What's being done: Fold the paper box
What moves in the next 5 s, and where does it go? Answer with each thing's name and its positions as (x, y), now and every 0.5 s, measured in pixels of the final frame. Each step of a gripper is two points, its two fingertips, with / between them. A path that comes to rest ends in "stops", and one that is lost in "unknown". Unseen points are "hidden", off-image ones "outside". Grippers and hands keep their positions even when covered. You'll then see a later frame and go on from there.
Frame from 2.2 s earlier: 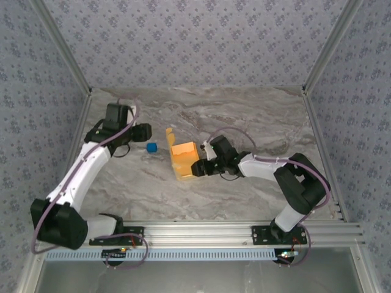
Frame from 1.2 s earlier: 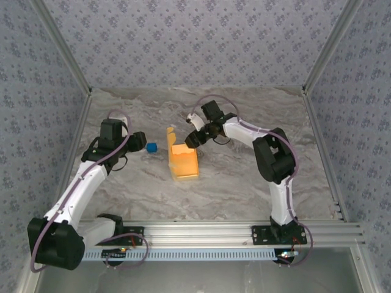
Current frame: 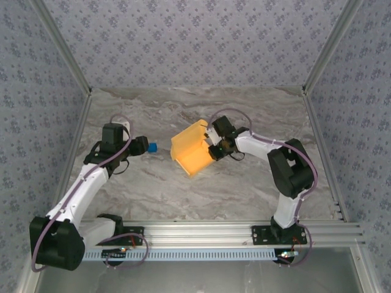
robot's left gripper: (132, 143)/(145, 141) (134, 142)/(146, 140) (134, 142)/(146, 140) (134, 142)/(146, 140) (134, 142)/(147, 140) (147, 147)/(159, 146) (157, 151)/(168, 152) (156, 152)/(167, 153) (154, 155)/(165, 156) stops
robot's right gripper: (213, 154)/(215, 153) (210, 155)/(219, 151) (214, 145)/(220, 144) (213, 144)/(217, 144) (213, 146)/(216, 146) (213, 148)/(216, 148) (213, 149)/(215, 149) (211, 152)/(213, 152) (210, 154)/(212, 153) (211, 153)/(213, 152) (216, 152)/(217, 151)

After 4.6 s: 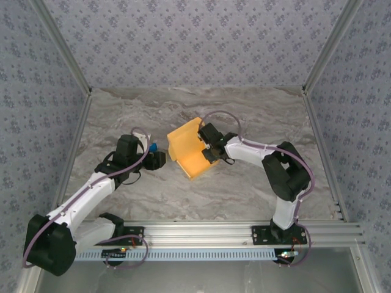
orange paper box: (192, 147) (195, 146) (198, 145) stops
robot's left gripper: (153, 155)/(164, 156) (153, 155)/(164, 156) (153, 156)/(164, 156) (153, 156)/(165, 157) (153, 156)/(165, 157) (154, 155)/(165, 156) (144, 153)/(156, 151) (143, 144)/(157, 142) (146, 145)/(157, 144) (147, 147)/(156, 146) (177, 161)/(187, 162)
robot's right gripper: (213, 153)/(214, 152) (216, 151)/(217, 151) (219, 149)/(220, 149) (219, 150)/(222, 148) (217, 150)/(224, 147) (218, 155)/(230, 151) (212, 155)/(223, 154) (211, 159)/(222, 159) (213, 158)/(223, 157) (218, 154)/(229, 154) (218, 153)/(229, 153)

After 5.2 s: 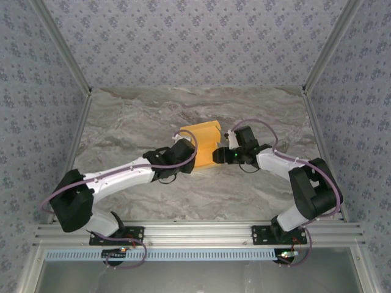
robot's left gripper: (181, 159)/(190, 160) (185, 154)/(194, 156) (194, 151)/(203, 152) (194, 152)/(205, 154) (189, 149)/(202, 151) (159, 137)/(174, 139) (166, 138)/(178, 143) (175, 135)/(181, 138) (179, 136)/(182, 137) (177, 134)/(181, 136) (177, 135)/(178, 136)
robot's right gripper: (214, 157)/(224, 157) (210, 162)/(219, 162) (222, 157)/(231, 157) (225, 158)/(235, 158) (224, 155)/(235, 153) (217, 139)/(227, 135) (216, 137)/(222, 134) (216, 137)/(219, 135) (215, 136)/(216, 135) stops

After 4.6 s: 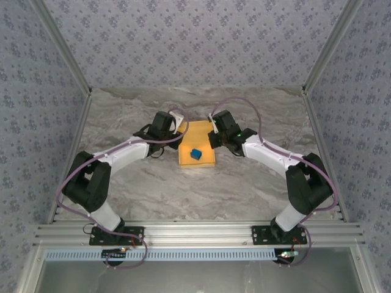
orange paper box: (197, 144) (197, 143) (197, 138) (197, 139) (197, 145) (197, 148) (197, 149) stops
robot's left gripper: (176, 134)/(180, 136) (178, 135)/(178, 135) (179, 128)/(180, 128) (180, 129)/(180, 129) (180, 136)/(180, 136) (179, 140)/(179, 140) (179, 144)/(179, 144) (175, 144)/(175, 144) (175, 144)/(175, 144) (175, 144)/(175, 144) (175, 150)/(179, 151)
robot's right gripper: (215, 134)/(215, 134) (214, 135)/(215, 134) (215, 128)/(215, 128) (215, 128)/(215, 128) (215, 135)/(216, 135) (214, 141)/(214, 141) (215, 145)/(216, 145) (217, 151)/(222, 150) (217, 137)/(227, 136) (202, 130)/(212, 128) (206, 142)/(216, 139)

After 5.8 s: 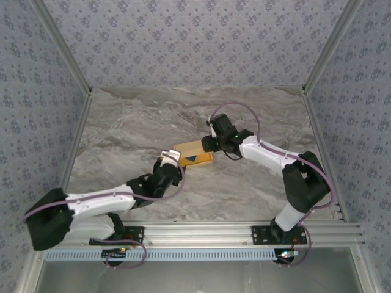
robot's left gripper: (168, 160)/(181, 164) (160, 148)/(175, 151) (164, 155)/(178, 157) (166, 155)/(180, 157) (166, 142)/(181, 143) (175, 137)/(188, 139) (179, 142)/(191, 144) (176, 147)/(188, 148) (179, 149)/(187, 150) (180, 152)/(188, 152) (180, 153)/(187, 153)
robot's right gripper: (206, 143)/(216, 141) (206, 147)/(215, 144) (208, 153)/(217, 150) (208, 153)/(217, 150) (212, 157)/(222, 153) (211, 172)/(221, 167) (214, 161)/(223, 157) (221, 158)/(231, 155) (210, 161)/(219, 162) (206, 159)/(212, 162) (207, 160)/(210, 161)

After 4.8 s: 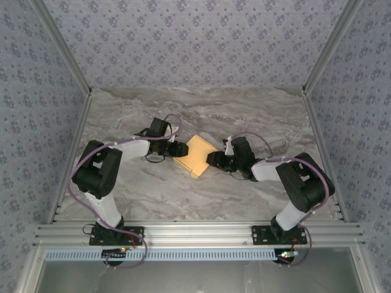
robot's right gripper: (206, 159)/(211, 162) (208, 156)/(209, 157) (210, 155)/(210, 155) (211, 154)/(213, 155) (210, 156)/(215, 159) (209, 158)/(211, 160) (209, 158)/(213, 161) (211, 158)/(212, 159) (210, 154)/(210, 154) (207, 147)/(207, 147) (204, 147)/(204, 147)

